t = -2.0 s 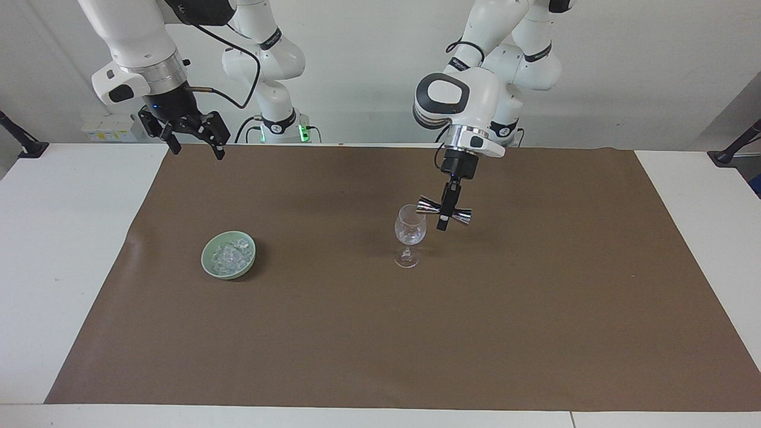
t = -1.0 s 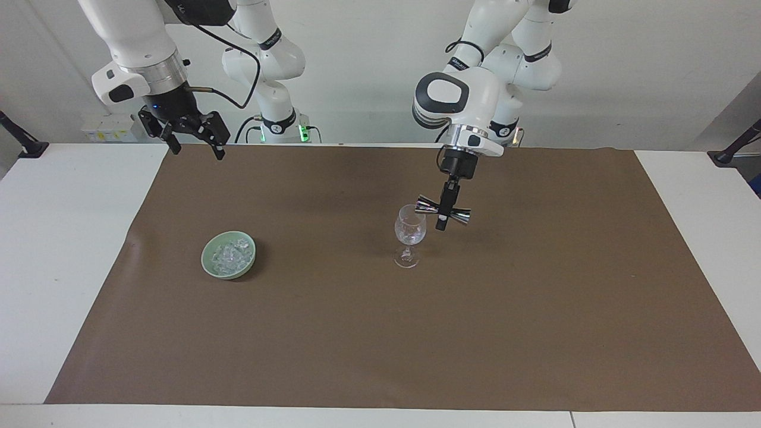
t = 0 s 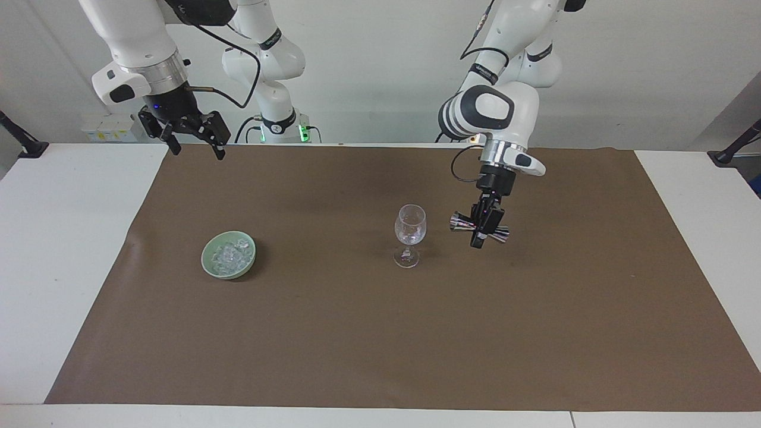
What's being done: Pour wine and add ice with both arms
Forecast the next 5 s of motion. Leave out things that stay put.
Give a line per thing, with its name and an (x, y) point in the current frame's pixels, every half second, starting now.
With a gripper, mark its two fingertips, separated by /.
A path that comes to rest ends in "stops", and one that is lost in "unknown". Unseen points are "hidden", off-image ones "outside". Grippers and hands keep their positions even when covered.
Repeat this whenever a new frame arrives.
metal double-cone jigger: (479, 228) (563, 234) (581, 234) (599, 239) (607, 247) (612, 256) (612, 265) (612, 269) (612, 273) (608, 279) (610, 279)
clear ice cube: (227, 254) (227, 254) (227, 254) (227, 254) (227, 254) (227, 254) (227, 254) (226, 253) (223, 251) (240, 218) (262, 204)
robot's left gripper: (517, 257)/(515, 256) (566, 256)/(563, 256) (589, 256)/(585, 255) (599, 262)/(595, 261) (602, 268)/(599, 267) (608, 277)/(604, 276) (610, 286)/(606, 284) (611, 291)/(607, 290) (606, 296)/(602, 295) stops
robot's right gripper: (180, 166)/(223, 165) (193, 203)/(235, 198) (200, 238)/(239, 231) (209, 248)/(242, 241) (216, 252)/(239, 248) (215, 257)/(238, 253) (219, 257)/(236, 254) (223, 257)/(231, 255) (214, 244)/(223, 242) (237, 215)/(246, 214) (258, 202)/(267, 202)

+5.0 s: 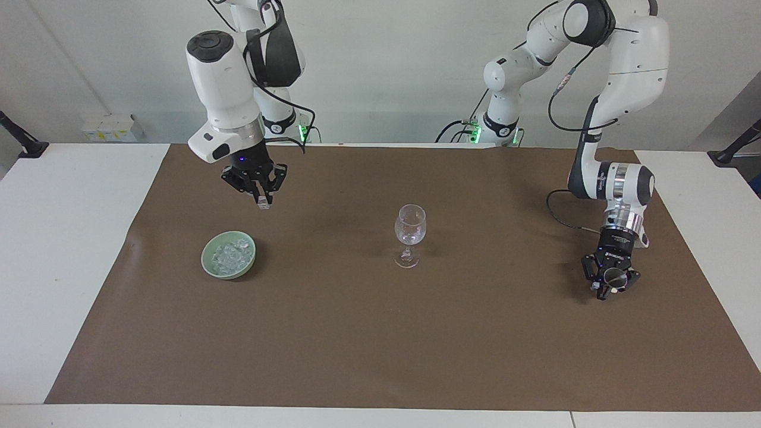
clear ice cube: (263, 203) (281, 196) (345, 187) (384, 192) (404, 202) (409, 208) (411, 211) (411, 219) (411, 232) stops
robot's left gripper: (605, 300)/(601, 299) (602, 301)/(599, 300) (603, 301)/(599, 300) (604, 301)/(598, 299) (607, 303)/(595, 298) (609, 303)/(594, 297) (621, 302)/(597, 293) (627, 301)/(598, 291) (629, 300)/(596, 289) (632, 296)/(596, 284) (627, 289)/(592, 277)
robot's right gripper: (260, 201)/(269, 201) (302, 189)/(311, 189) (340, 187)/(348, 187) (383, 187)/(392, 187) (403, 204)/(412, 202) (407, 210)/(416, 208) (408, 210)/(417, 209) (404, 210)/(421, 208) (389, 210)/(426, 205) (361, 209)/(400, 208) (298, 180)/(338, 186)

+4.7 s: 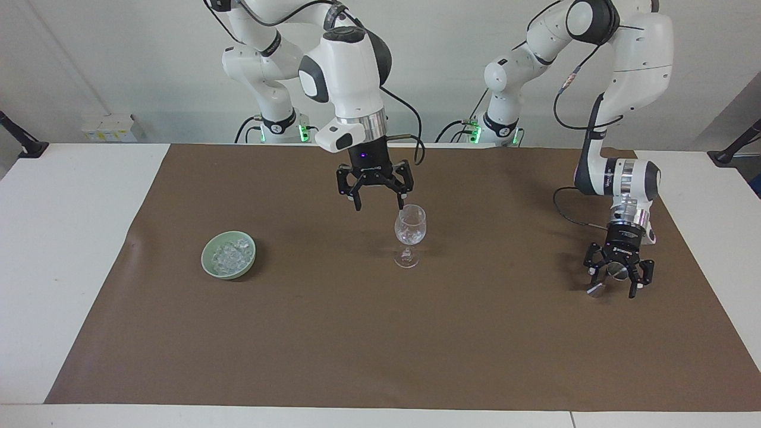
robot's left gripper: (629, 292)/(593, 280) (631, 287)/(595, 276) (642, 280)/(603, 270) (639, 269)/(597, 259) (625, 260)/(583, 251) (618, 254)/(583, 244) (598, 235)/(585, 224) (594, 209)/(604, 194) (581, 182)/(609, 169) (577, 174)/(608, 161) (565, 167)/(597, 156)
robot's right gripper: (333, 191)/(374, 193) (263, 181)/(304, 188) (224, 164)/(266, 172) (185, 145)/(228, 152) (173, 143)/(215, 150) (166, 141)/(208, 147) (173, 137)/(215, 142) stops

